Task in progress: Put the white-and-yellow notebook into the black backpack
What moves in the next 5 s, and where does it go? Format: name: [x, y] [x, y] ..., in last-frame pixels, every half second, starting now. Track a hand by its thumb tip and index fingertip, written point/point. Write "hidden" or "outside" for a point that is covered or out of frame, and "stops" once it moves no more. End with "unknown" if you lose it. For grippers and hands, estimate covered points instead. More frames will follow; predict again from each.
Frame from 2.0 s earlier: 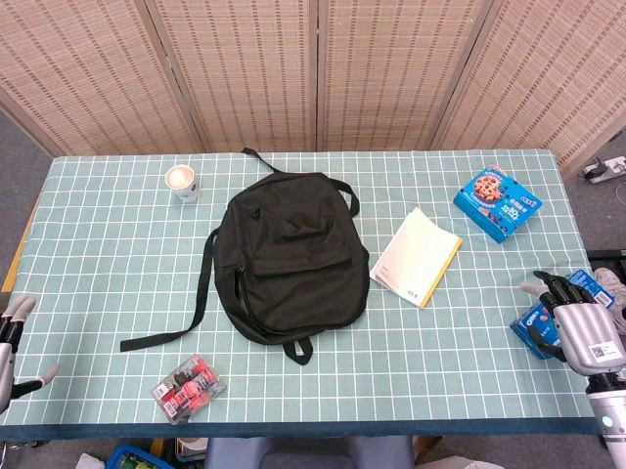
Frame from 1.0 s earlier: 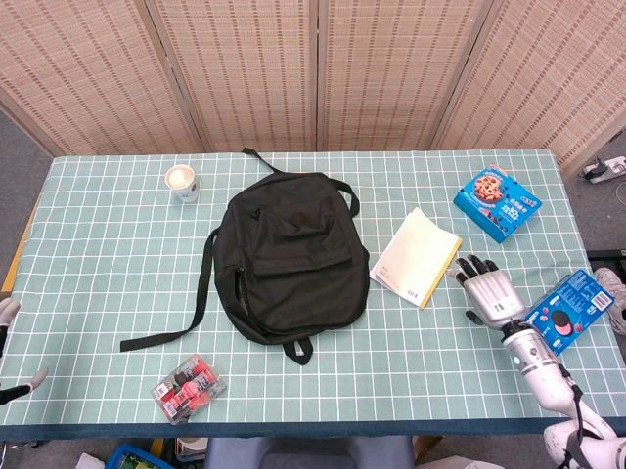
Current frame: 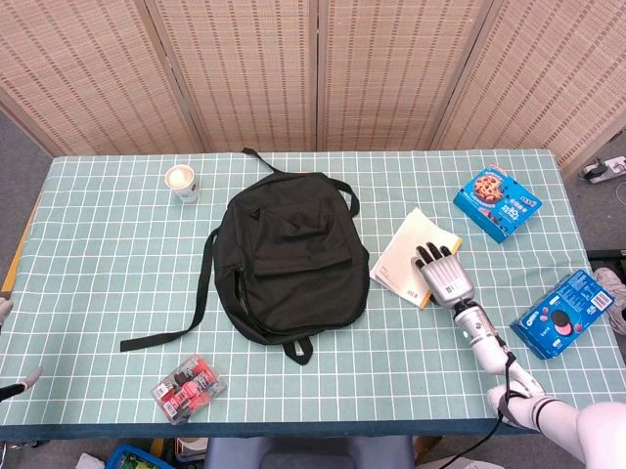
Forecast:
white-and-yellow notebook: [416, 258] [408, 250] [400, 243] [399, 242] [406, 230] [432, 221] [460, 212] [468, 214] [471, 216] [471, 217] [475, 218]
left robot hand: [41, 368]/[12, 304] [38, 369]/[8, 304] [38, 369]/[8, 304] [37, 366]/[8, 299] [50, 344]/[31, 276] [115, 317]/[123, 250] [195, 323]/[222, 270] [239, 319]/[269, 277] [246, 304]/[274, 266] [241, 305]/[271, 270] [247, 322]/[283, 281]
right robot hand: [430, 296]/[413, 260] [419, 288]/[401, 255] [409, 278]/[398, 251] [410, 276]/[401, 250] [426, 256]/[423, 234] [460, 245]/[459, 222] [485, 243]/[485, 218] [493, 244]/[493, 219] [495, 245]/[496, 220] [495, 246]/[496, 221] [499, 248]/[502, 223]

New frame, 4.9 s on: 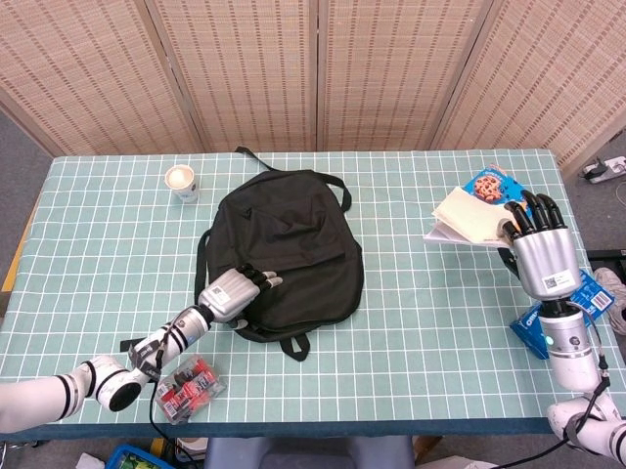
white-and-yellow notebook: [474, 218] [477, 220] [480, 221] [479, 221] [479, 220] [481, 218] [477, 218] [446, 237] [407, 274] [367, 296] [327, 300]
left robot hand: [246, 322]/[282, 280] [254, 322]/[289, 283] [264, 330]/[302, 286] [264, 321]/[297, 277] [268, 315]/[291, 285] [270, 304]/[279, 290] [265, 289]/[271, 278] [254, 258]/[258, 244] [244, 237]/[245, 224] [244, 226]/[242, 213] [241, 220]/[238, 208]
right robot hand: [499, 248]/[502, 223] [501, 249]/[505, 225] [505, 251]/[508, 227] [504, 251]/[507, 227] [504, 250]/[507, 226] [506, 248]/[510, 224] [502, 249]/[506, 224] [476, 271]/[475, 245] [443, 302]/[436, 276] [406, 319]/[396, 293] [366, 327]/[354, 304]

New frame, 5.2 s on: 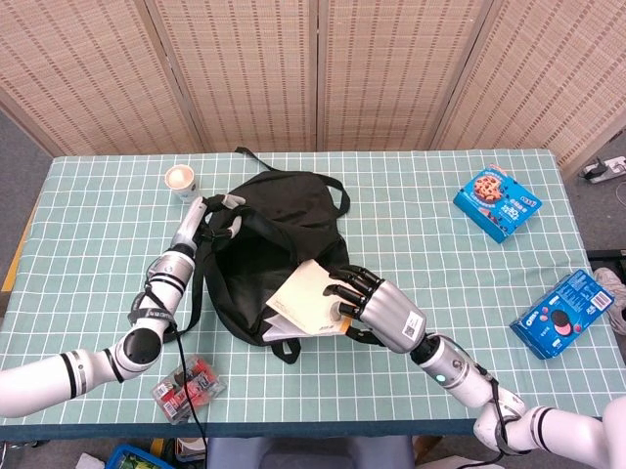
white-and-yellow notebook: [309, 302] [320, 309] [320, 313] [297, 309] [278, 304] [282, 298] [280, 290] [276, 278] stops
black backpack: [277, 258] [272, 257] [272, 257] [272, 257] [271, 257] [267, 256] stops
left robot hand: [240, 218]/[237, 206] [232, 215]/[228, 203] [232, 213]/[226, 204] [235, 216]/[231, 206] [227, 214]/[222, 206] [217, 213]/[212, 204] [212, 214]/[206, 204] [212, 215]/[206, 205] [211, 216]/[206, 207] [212, 218]/[207, 208] [228, 229]/[228, 217]
right robot hand: [347, 331]/[335, 309] [365, 337]/[350, 314] [365, 339]/[350, 314] [337, 328]/[323, 305] [317, 319]/[300, 298] [318, 313]/[298, 292] [315, 306]/[295, 288] [308, 294]/[290, 275] [309, 291]/[289, 268] [319, 295]/[287, 260] [366, 296]/[328, 254]

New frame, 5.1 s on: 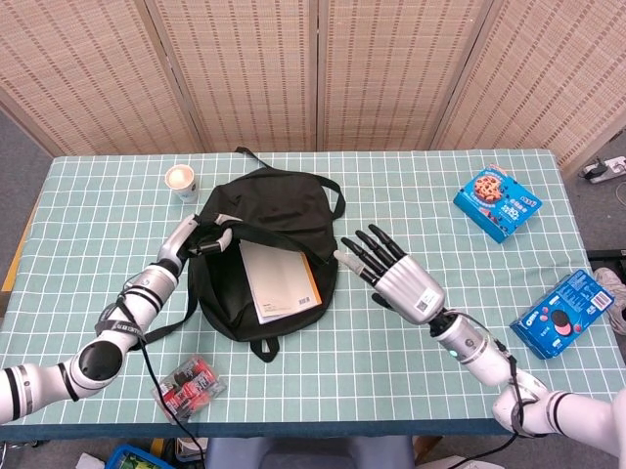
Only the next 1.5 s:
left robot hand: [230, 231]/[231, 219] [246, 251]/[257, 244] [234, 268]/[233, 219] [165, 265]/[165, 223]
right robot hand: [373, 296]/[335, 253] [404, 281]/[375, 232] [422, 282]/[394, 230] [465, 280]/[450, 255]

